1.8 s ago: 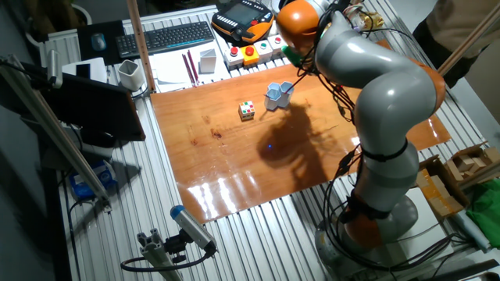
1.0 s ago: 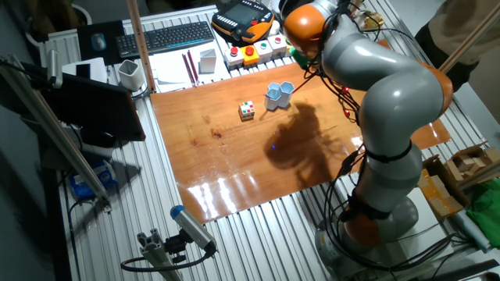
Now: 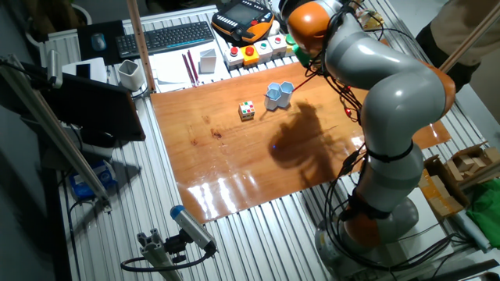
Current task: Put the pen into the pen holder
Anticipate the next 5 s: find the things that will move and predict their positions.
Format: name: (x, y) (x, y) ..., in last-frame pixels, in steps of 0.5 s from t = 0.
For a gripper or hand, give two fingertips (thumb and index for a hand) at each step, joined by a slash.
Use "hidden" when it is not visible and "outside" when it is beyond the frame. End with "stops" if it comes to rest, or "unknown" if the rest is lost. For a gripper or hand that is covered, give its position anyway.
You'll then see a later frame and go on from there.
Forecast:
red pen: (305, 82) (309, 76) (309, 76) (309, 76) (309, 76) (309, 76) (305, 74) (301, 74) (297, 78) (294, 81) (291, 84)
gripper: (318, 71)/(319, 72) (323, 66)/(323, 67) (322, 65)/(323, 66) (322, 65)/(323, 66) (322, 66)/(323, 67) (322, 65)/(323, 66) (318, 62)/(319, 63) (314, 62)/(314, 63) (310, 65)/(310, 66) (307, 67)/(308, 68) (305, 70)/(305, 71)

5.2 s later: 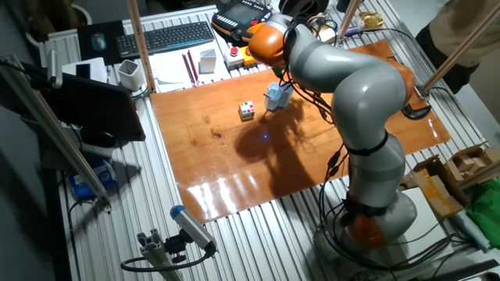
gripper: (304, 71)/(305, 72) (303, 72)/(304, 73) (302, 73)/(303, 74) (302, 73)/(303, 74) (302, 72)/(303, 73) (301, 70)/(303, 73) (301, 66)/(305, 73) (311, 65)/(312, 65) (317, 64)/(317, 64) (317, 66)/(317, 66) (311, 75)/(311, 75)

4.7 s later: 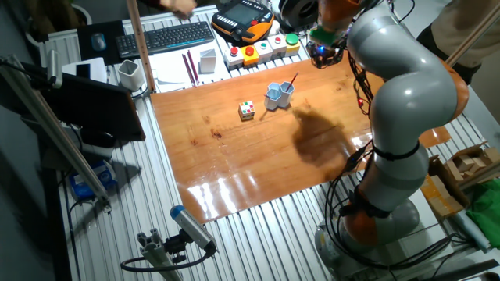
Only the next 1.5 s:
human hand: (195, 8)/(191, 16) (193, 18)/(193, 25) (198, 23)/(197, 30) (177, 27)/(177, 36)
gripper: (316, 68)/(316, 68) (310, 76)/(310, 76) stops

